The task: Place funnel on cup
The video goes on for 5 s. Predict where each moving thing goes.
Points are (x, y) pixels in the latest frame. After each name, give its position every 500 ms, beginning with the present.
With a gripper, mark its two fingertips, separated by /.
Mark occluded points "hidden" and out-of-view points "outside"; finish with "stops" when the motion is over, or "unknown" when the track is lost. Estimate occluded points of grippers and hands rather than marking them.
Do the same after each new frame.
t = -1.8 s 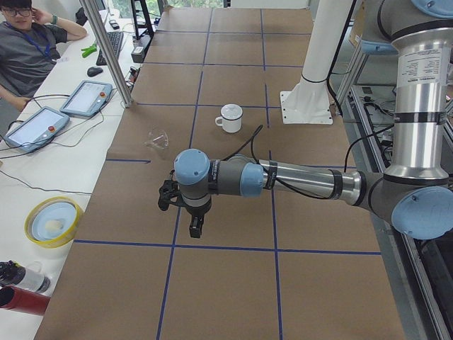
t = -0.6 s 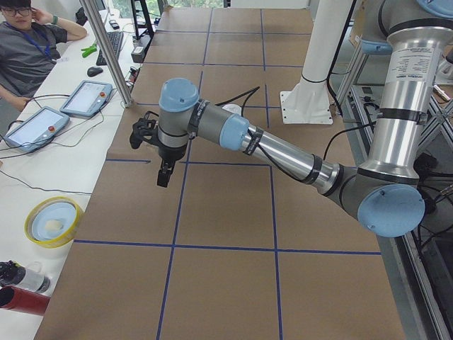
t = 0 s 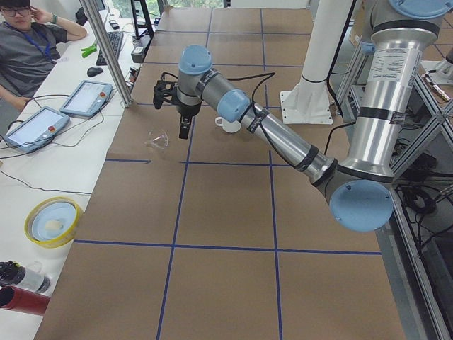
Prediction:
white round lid: hidden (231, 111) (231, 111) (231, 111) (231, 111) (231, 111) (231, 111) (231, 111) (232, 110) (233, 107) (237, 127)
robot's left gripper: (182, 140)/(185, 119) (200, 111)/(199, 94) (218, 101)/(215, 88) (228, 106)/(225, 94) (229, 111)/(226, 100) (230, 112)/(227, 100) (232, 112)/(229, 101) (233, 112)/(231, 104) (232, 109)/(231, 104) (234, 101)/(233, 96) (241, 124)/(240, 119)

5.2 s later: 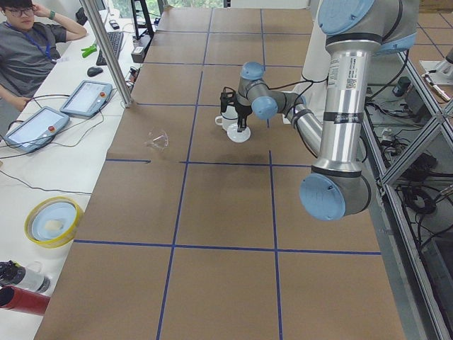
white round lid: (239, 132) (239, 141) (239, 149) (239, 154) stops
robot's left gripper: (239, 135)/(239, 129) (239, 152)/(239, 147) (240, 153)/(240, 148) (240, 153)/(240, 148) (238, 151)/(238, 137) (219, 141)/(214, 125) (201, 122)/(189, 108) (184, 123)/(169, 112) (169, 134)/(155, 123) (161, 139)/(146, 128) (159, 139)/(146, 130)

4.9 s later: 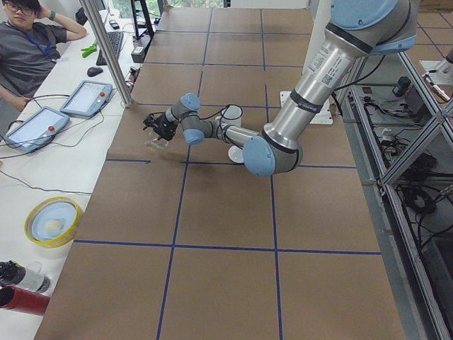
clear funnel: (158, 140) (158, 140) (156, 129) (168, 111) (184, 91) (201, 71) (214, 81) (226, 92) (234, 101) (234, 106) (233, 108)
robot's left gripper: (159, 139)/(145, 129) (153, 134)/(149, 131) (150, 125)/(149, 125) (150, 99)/(149, 98) (171, 75)/(171, 75) (195, 64)/(194, 63) (216, 76)/(215, 76) (227, 90)/(227, 90) (230, 99)/(230, 98) (230, 104)/(229, 103) (229, 104)/(229, 104)

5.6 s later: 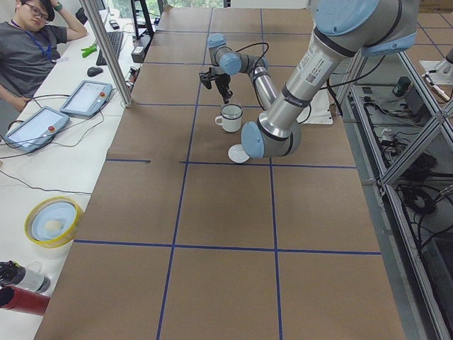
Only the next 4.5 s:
robot's left gripper: (227, 104)/(227, 104) (226, 105)/(226, 105) (226, 106)/(225, 105) (225, 103)/(220, 96) (211, 112)/(209, 98) (192, 153)/(196, 136) (192, 224)/(199, 201) (209, 259)/(215, 232) stops

